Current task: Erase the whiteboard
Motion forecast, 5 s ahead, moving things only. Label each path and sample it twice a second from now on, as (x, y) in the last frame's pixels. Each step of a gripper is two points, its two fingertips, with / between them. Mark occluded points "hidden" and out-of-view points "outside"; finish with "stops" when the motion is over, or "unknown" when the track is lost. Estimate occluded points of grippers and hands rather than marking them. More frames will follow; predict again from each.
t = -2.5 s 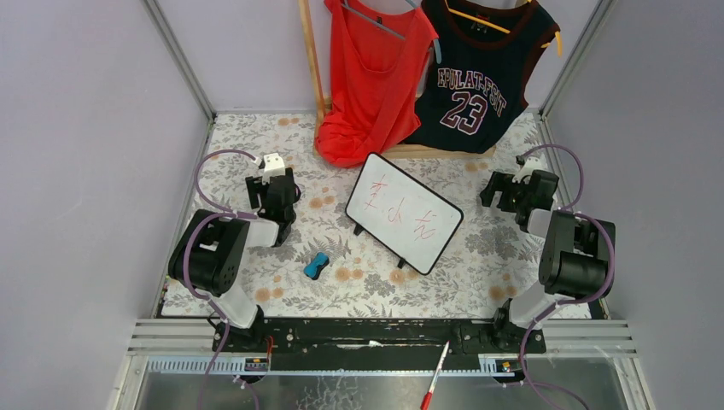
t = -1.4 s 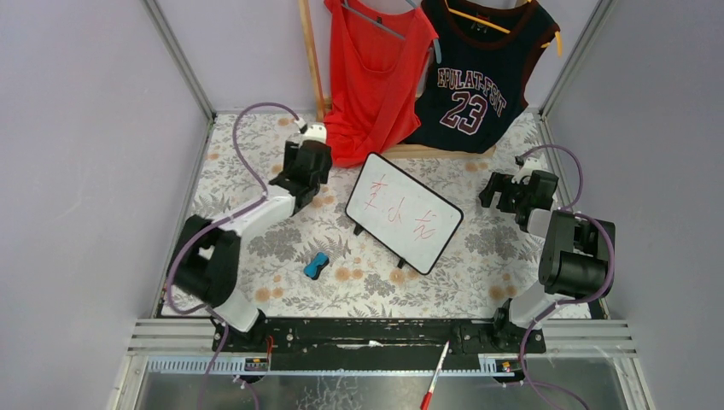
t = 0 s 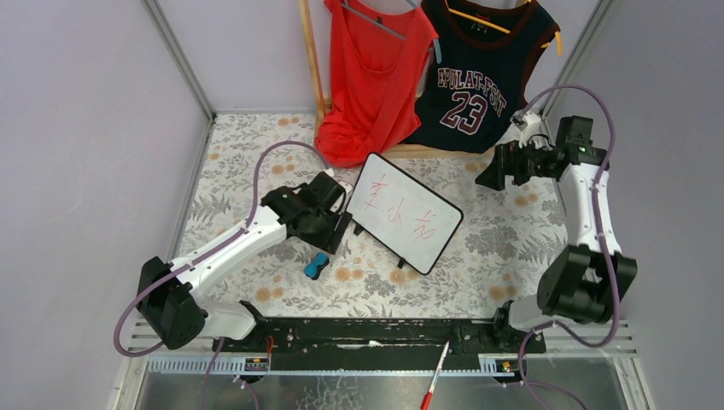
blue eraser: (317, 266) (317, 266) (317, 266) (317, 266) (317, 266) (317, 266) (317, 266) (316, 263) (315, 251) hidden hidden
robot's left gripper: (315, 239)/(335, 249) (312, 237)/(332, 247) (300, 261)/(319, 268) (306, 261)/(325, 268) (302, 259)/(319, 264) (309, 261)/(324, 265) (312, 263)/(323, 266) (315, 262)/(322, 264) (315, 241)/(322, 243) (328, 208)/(334, 210) (344, 204)/(350, 206)
robot's right gripper: (476, 180)/(496, 171) (478, 185)/(499, 170) (476, 188)/(497, 175) (473, 194)/(492, 181) (472, 196)/(491, 184) (472, 196)/(491, 184) (472, 196)/(491, 184) (472, 196)/(491, 184) (473, 193)/(492, 181) (474, 207)/(488, 196) (470, 217)/(479, 209)

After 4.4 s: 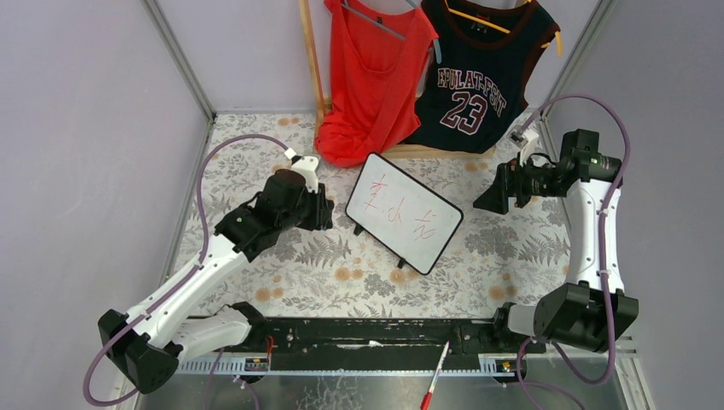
blue eraser: hidden hidden hidden (355, 204) (359, 204) (366, 195) (374, 182) (387, 179) (394, 177) (393, 174) hidden
robot's left gripper: (324, 211)/(331, 213) (342, 206)/(348, 208) (350, 202)/(357, 204) (354, 204)/(360, 206) (358, 204)/(365, 206) (364, 195)/(370, 197) (371, 180)/(377, 183) (382, 178)/(387, 181) (392, 173)/(397, 176) (384, 167)/(389, 170) (371, 161)/(377, 163)
robot's right gripper: (474, 203)/(489, 192) (471, 217)/(480, 209) (458, 213)/(470, 206) (447, 215)/(458, 209) (445, 218)/(452, 214) stops

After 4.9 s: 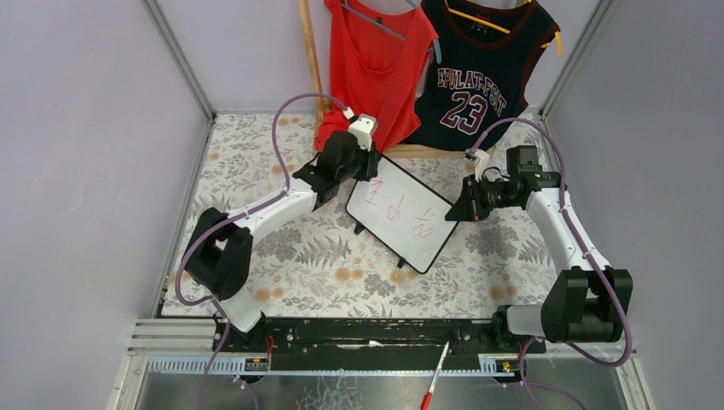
robot's left gripper: (370, 160)/(376, 162) (398, 180)/(403, 183) (399, 183)/(405, 186) (375, 180)/(381, 182) (365, 180)/(371, 181) (386, 196)/(392, 198) (371, 199)/(377, 201) (357, 202)/(363, 203) (380, 209)/(385, 211) (368, 200)/(374, 201) (358, 195)/(364, 197)

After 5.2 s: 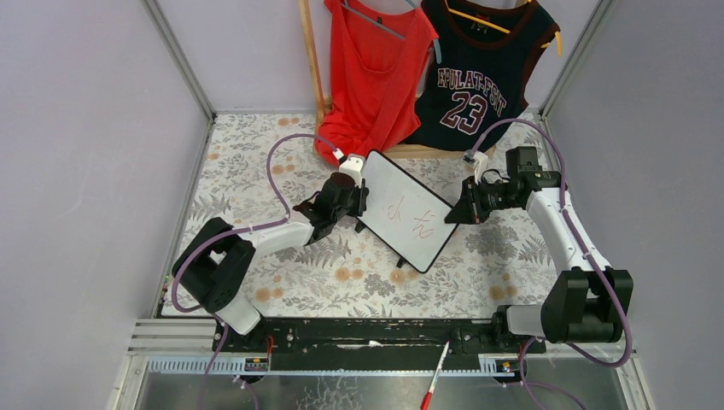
robot's left gripper: (357, 195)/(363, 196) (363, 200)/(369, 201) (371, 206)/(377, 208) (355, 207)/(361, 208) (364, 203)/(370, 205) (402, 211)/(408, 213) (405, 210)/(411, 212) (367, 180)/(372, 182) (395, 203)/(401, 205) (415, 218)/(421, 221) (382, 221)/(388, 223)

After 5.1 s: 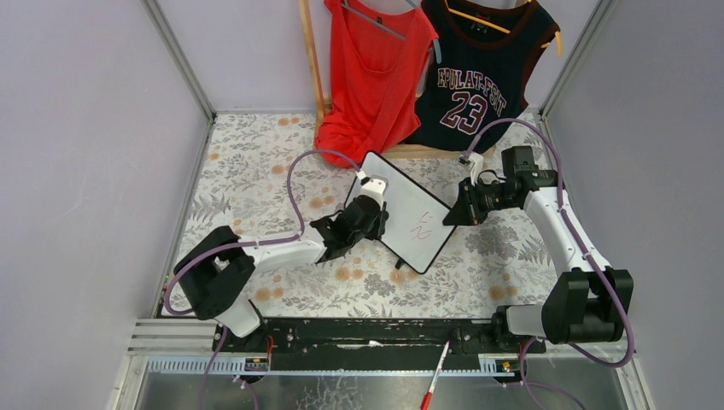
robot's left gripper: (377, 219)/(383, 221) (386, 221)/(391, 223) (415, 232)/(420, 234) (434, 236)/(439, 239) (409, 223)/(415, 226) (399, 228)/(405, 230) (421, 249)/(426, 252) (422, 250)/(427, 253) (387, 240)/(393, 242) (406, 242)/(411, 244) (424, 239)/(430, 242)

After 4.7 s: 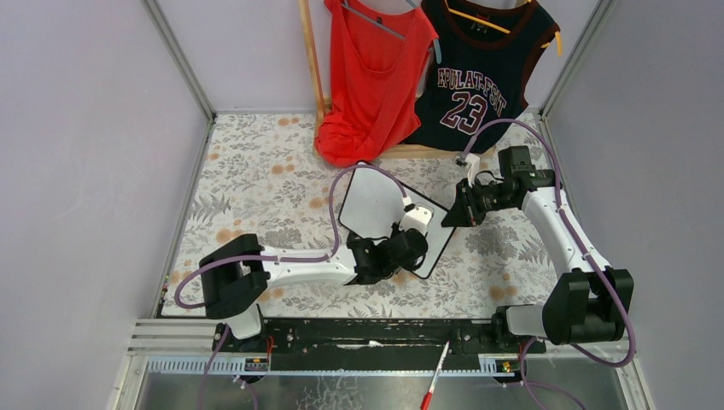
robot's left gripper: (413, 246)/(418, 249) (427, 232)/(433, 235) (412, 210)/(418, 213) (402, 204)/(407, 206) (414, 213)/(420, 216) (368, 196)/(375, 197) (355, 200)/(361, 201) (345, 196)/(351, 196) (335, 197)/(341, 198) (323, 196)/(329, 196) (316, 192)/(322, 192)
robot's right gripper: (442, 223)/(442, 223) (441, 223)/(442, 223) (441, 221)/(441, 221) (441, 223)/(442, 222) (441, 223)/(442, 222) (438, 226)/(439, 224) (434, 231)/(441, 223) (434, 215)/(449, 201) (472, 166)/(503, 158) (476, 201)/(507, 197) (472, 200)/(501, 199)

